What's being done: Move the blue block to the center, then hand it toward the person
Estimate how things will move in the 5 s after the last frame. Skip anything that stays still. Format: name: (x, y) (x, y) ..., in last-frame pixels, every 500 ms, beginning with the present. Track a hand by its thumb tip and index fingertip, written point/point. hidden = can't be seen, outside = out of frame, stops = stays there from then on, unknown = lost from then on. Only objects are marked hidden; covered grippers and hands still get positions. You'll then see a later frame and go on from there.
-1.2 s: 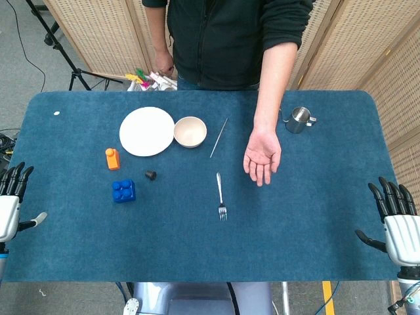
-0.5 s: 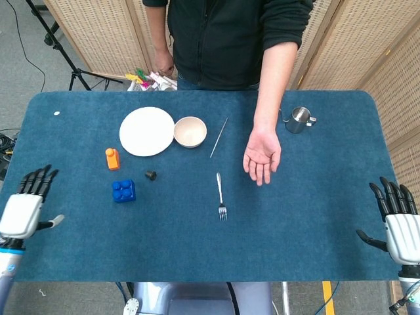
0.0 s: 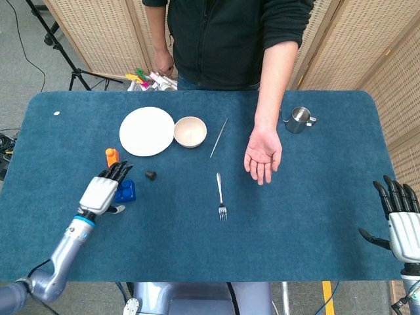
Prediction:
blue block: (124, 191) (123, 192) (134, 190) hidden hidden (197, 224) stops
left robot hand: (124, 207)/(133, 165) (131, 199)/(131, 183) (150, 204)/(153, 191) (190, 224)/(207, 222) (208, 240)/(240, 233) (158, 219)/(181, 195) (85, 199)/(85, 156) (44, 197)/(29, 146) (34, 198)/(15, 146) stops
right robot hand: (360, 229)/(374, 182) (361, 228)/(376, 180) (362, 227)/(378, 179) (365, 225)/(383, 177) (369, 223)/(389, 176) (366, 225)/(384, 177) (357, 230)/(369, 183) (323, 244)/(316, 199) (271, 253)/(246, 216) (229, 253)/(201, 219) (203, 247)/(180, 216)

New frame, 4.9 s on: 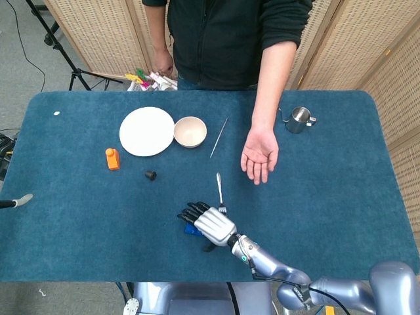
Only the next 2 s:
blue block: (197, 224) (203, 224) (217, 214) (242, 176) (245, 163)
right robot hand: (203, 249)/(178, 216) (199, 236)/(188, 219) (213, 228)/(202, 211) (237, 188)/(228, 165) (240, 175)/(226, 135)

